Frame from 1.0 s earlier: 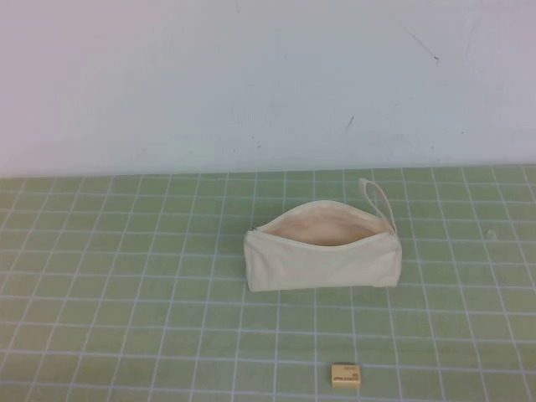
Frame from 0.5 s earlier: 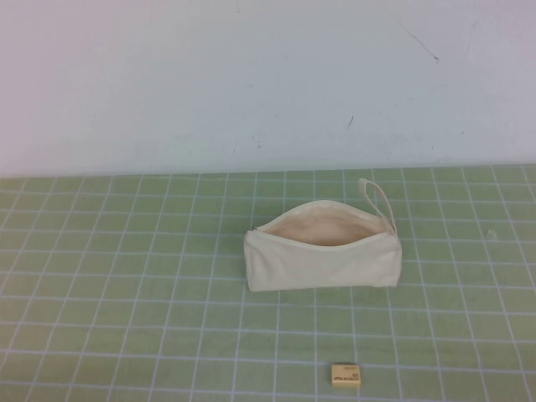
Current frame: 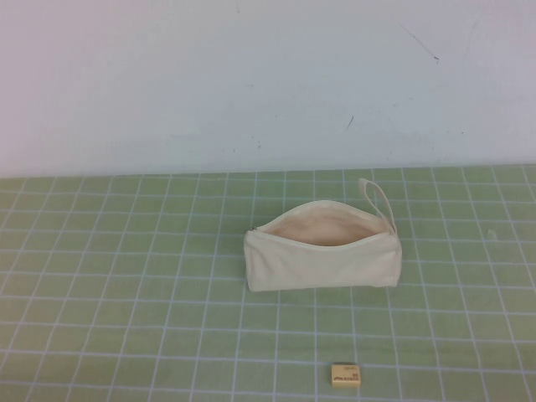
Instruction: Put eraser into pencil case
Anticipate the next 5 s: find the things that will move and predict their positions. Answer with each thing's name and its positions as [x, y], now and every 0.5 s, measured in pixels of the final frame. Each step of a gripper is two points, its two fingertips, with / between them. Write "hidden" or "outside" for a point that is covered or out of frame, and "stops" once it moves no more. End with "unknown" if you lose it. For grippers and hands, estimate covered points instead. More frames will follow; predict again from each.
robot's right gripper: outside outside outside outside outside outside [425, 346]/[425, 340] [355, 385]/[353, 343] [342, 397]/[340, 359] [347, 385]/[346, 368] [316, 259]/[322, 242]

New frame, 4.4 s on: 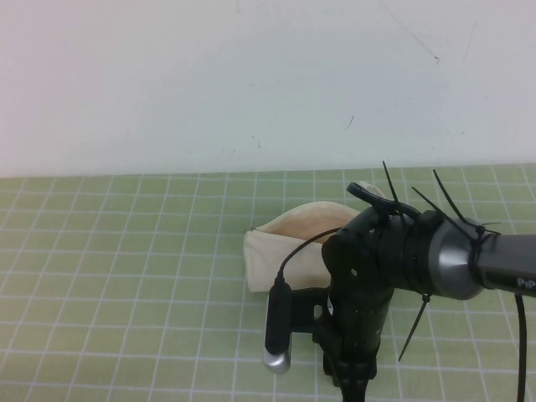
robot's right gripper: [343, 384]/[342, 365] [327, 301]/[331, 284] [319, 208]/[328, 195] [310, 229]/[329, 207] [382, 128]/[383, 127] outside outside outside outside outside outside

